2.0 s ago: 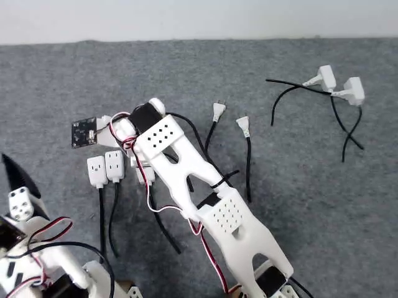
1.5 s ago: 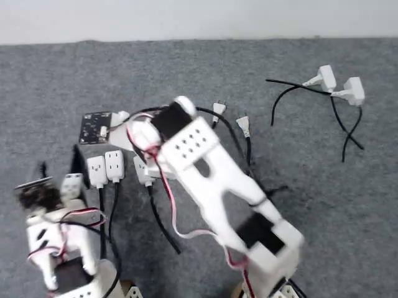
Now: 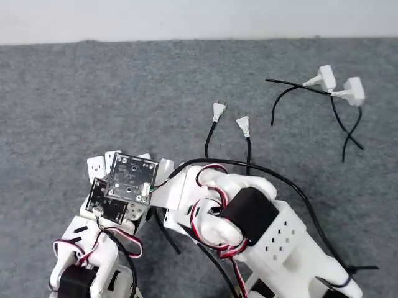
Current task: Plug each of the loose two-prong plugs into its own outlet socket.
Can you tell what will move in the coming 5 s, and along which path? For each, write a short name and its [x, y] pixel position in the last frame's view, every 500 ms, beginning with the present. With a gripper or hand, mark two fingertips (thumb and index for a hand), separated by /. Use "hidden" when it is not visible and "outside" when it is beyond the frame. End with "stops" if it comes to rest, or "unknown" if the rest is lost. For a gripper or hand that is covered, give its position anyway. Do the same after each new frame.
left gripper: [124, 166]/[158, 194] [109, 155]/[140, 162] [107, 187]/[122, 195] [88, 195]/[101, 198] [89, 203]/[99, 205] [93, 205]/[103, 207] [102, 203]/[110, 206] [112, 201]/[120, 205] stops
right gripper: [179, 221]/[189, 202] [196, 228]/[206, 210] [211, 229]/[229, 210] [221, 213]/[243, 195] [234, 208]/[256, 190] [239, 200]/[258, 186] [239, 191]/[254, 179] [232, 187]/[245, 176] [227, 187]/[239, 176] stops
human hand: outside outside outside outside outside outside [206, 235]/[194, 217] [206, 238]/[195, 219] [196, 198]/[189, 181] [204, 171]/[205, 156] [225, 173]/[234, 158]

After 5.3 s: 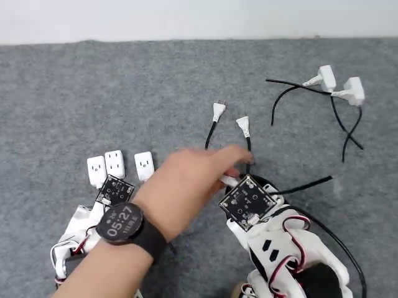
white two-prong plug with black cord: [269, 186] [262, 176] [261, 174] [260, 176] [263, 179] [265, 178] [267, 180] stops
white outlet socket with black cord: [152, 197] [152, 197] [152, 197] [152, 197] [152, 197] [152, 197] [152, 197] [152, 197] [158, 203] [172, 219] [186, 235]
right gripper: [228, 186]/[239, 174] [221, 195]/[237, 180] [220, 198]/[235, 183] [219, 199]/[234, 185] [219, 198]/[232, 185] [218, 197]/[230, 184] stops
human hand: [238, 174]/[251, 158] [232, 183]/[251, 161] [232, 190]/[269, 159] [230, 194]/[266, 165] [229, 196]/[266, 169] [227, 194]/[273, 163] [228, 194]/[276, 159] [212, 182]/[233, 149] [194, 180]/[174, 155] [210, 217]/[191, 199] [225, 254]/[208, 243]

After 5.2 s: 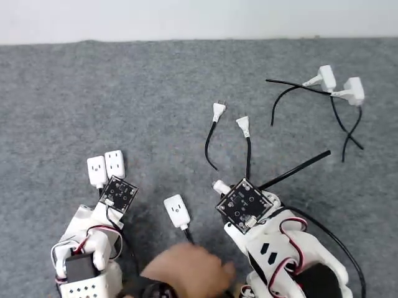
white two-prong plug with black cord: [267, 181] [267, 181] [266, 181] [266, 182] [266, 178] [237, 166] [191, 153] [169, 156] [156, 163] [155, 170] [155, 172]
left gripper: [116, 200]/[124, 205] [116, 200]/[124, 205] [116, 199]/[125, 205] [106, 190]/[125, 200] [70, 169]/[110, 175] [75, 158]/[118, 156] [54, 167]/[95, 155] [50, 168]/[90, 153] stops
right gripper: [221, 196]/[231, 185] [221, 196]/[231, 185] [221, 198]/[230, 188] [222, 200]/[231, 189] [224, 201]/[233, 190] [205, 198]/[213, 187] [176, 189]/[183, 179] [168, 194]/[172, 183] [167, 196]/[170, 184] [167, 201]/[169, 190] [169, 202]/[170, 191]
human hand: [231, 269]/[215, 261] [140, 278]/[124, 269] outside outside outside outside outside outside outside outside outside

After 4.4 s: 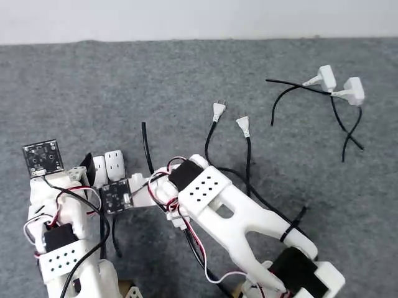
white two-prong plug with black cord: [155, 169] [155, 172] [157, 171] [158, 171] [160, 176] [162, 178] [162, 178] [167, 175] [170, 182] [168, 180] [165, 177]
right gripper: [167, 201]/[169, 189] [168, 202]/[170, 190] [170, 201]/[171, 189] [170, 201]/[171, 189] [171, 204]/[172, 193] [172, 206]/[173, 195] [171, 206]/[173, 195] [168, 206]/[175, 197] [168, 213]/[178, 206] [168, 215]/[178, 208] [166, 211]/[176, 204]

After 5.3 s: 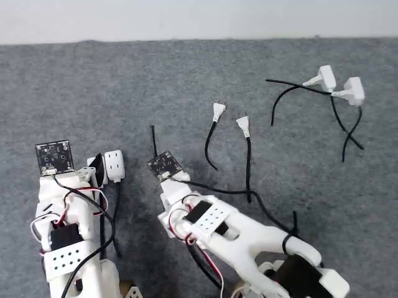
white two-prong plug with black cord: [161, 172] [187, 152] [241, 135] [317, 110] [346, 82] [354, 70] [383, 116] stops
white outlet socket with black cord: [187, 239] [210, 219] [255, 197] [300, 183] hidden hidden [358, 139] stops
left gripper: [60, 166]/[100, 153] [60, 166]/[100, 153] [60, 166]/[100, 153] [61, 166]/[101, 154] [62, 166]/[101, 155] [62, 166]/[101, 155] [62, 166]/[101, 155] [64, 166]/[103, 155] [54, 170]/[93, 156] [33, 178]/[72, 160] [23, 181]/[61, 161]
right gripper: [165, 206]/[175, 199] [191, 185]/[202, 180] [241, 165]/[253, 162] [309, 137]/[321, 138] [335, 113]/[346, 114] [338, 103]/[351, 104] [322, 76]/[346, 75] [262, 106]/[285, 100] [230, 139]/[252, 130] [231, 167]/[250, 159] [234, 160]/[253, 152]

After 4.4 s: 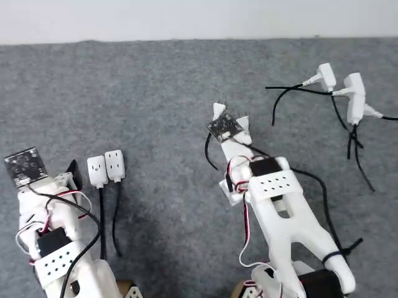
white two-prong plug with black cord: [247, 155] [247, 155] [247, 155] [247, 155] [247, 155] [247, 155] [245, 157] [239, 160] [211, 180] [190, 210] [192, 213]
left gripper: [35, 177]/[75, 160] [25, 180]/[63, 161] [14, 184]/[52, 162] [2, 206]/[11, 173] [0, 205]/[9, 174] [0, 200]/[17, 171] [0, 199]/[20, 170] [14, 189]/[46, 166] [71, 169]/[111, 167] [104, 162]/[144, 173] [116, 164]/[155, 178]
right gripper: [230, 169]/[249, 160] [233, 162]/[252, 154] [236, 154]/[255, 147] [234, 146]/[253, 139] [233, 140]/[251, 134] [234, 136]/[250, 130] [239, 133]/[250, 129] [232, 132]/[242, 128] [194, 144]/[202, 138] [166, 180]/[173, 170] [170, 188]/[176, 178]

